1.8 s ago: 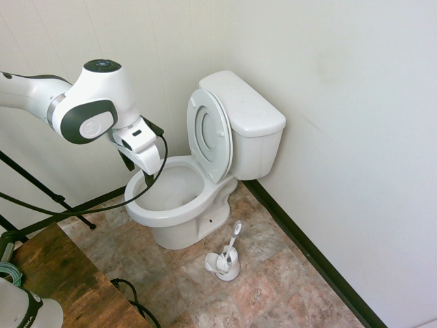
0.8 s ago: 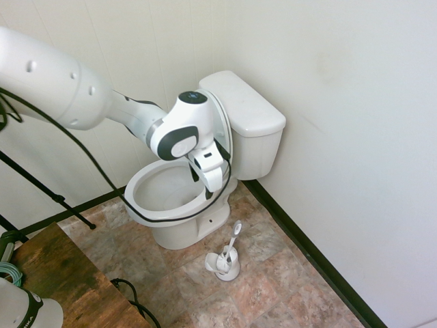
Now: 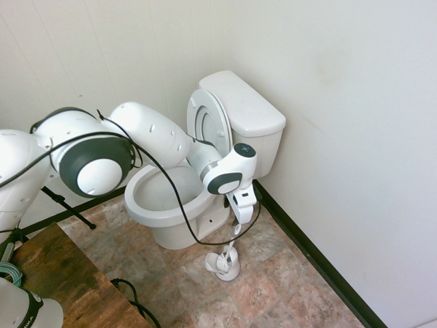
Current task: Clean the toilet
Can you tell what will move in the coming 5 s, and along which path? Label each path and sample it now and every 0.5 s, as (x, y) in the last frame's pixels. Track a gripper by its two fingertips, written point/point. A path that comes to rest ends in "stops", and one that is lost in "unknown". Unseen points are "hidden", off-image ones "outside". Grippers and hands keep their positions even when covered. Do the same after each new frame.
white toilet brush: (229, 249) (229, 249) (229, 249) (229, 249) (229, 249) (228, 250) (226, 250) (222, 251) (215, 246) (208, 240) (194, 211)
robot gripper: (226, 208)/(234, 225) (230, 216)/(238, 233) (234, 223)/(241, 240) (234, 223)/(241, 239) (235, 223)/(240, 236) (237, 226)/(239, 233) (234, 229)/(236, 233) (227, 230)/(229, 234) (215, 224)/(217, 228) (203, 216)/(205, 221) (185, 185)/(188, 190)

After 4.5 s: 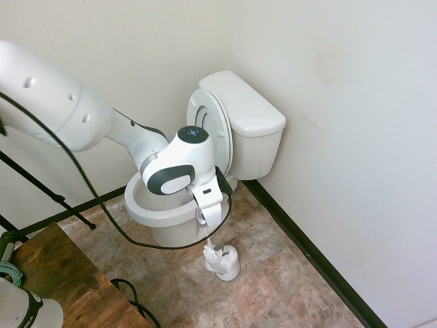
white toilet brush: (208, 239) (193, 209) (179, 179) (170, 155) (183, 161) (184, 166) (177, 167) (170, 176) (160, 183) (177, 188) (185, 184)
robot gripper: (202, 215)/(204, 220) (184, 183)/(187, 188) (166, 150)/(170, 155) (155, 126)/(159, 130) (171, 135)/(175, 139) (176, 140)/(179, 145) (169, 141)/(171, 146) (155, 155)/(158, 159) (146, 162)/(150, 166) (168, 170)/(171, 175) (179, 164)/(182, 168)

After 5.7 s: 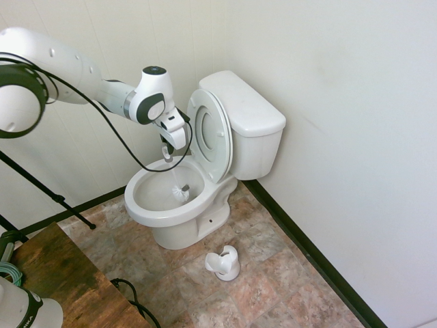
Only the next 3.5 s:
white toilet brush: (175, 176) (167, 173) (190, 189) (209, 208) (215, 224) (219, 238) (218, 242) (223, 246)
robot gripper: (167, 150)/(171, 154) (155, 144)/(159, 149) (180, 159)/(183, 164) (203, 182)/(206, 186) (213, 200)/(216, 204) (221, 215)/(224, 220) (223, 220)/(225, 225) (229, 223)/(231, 228)

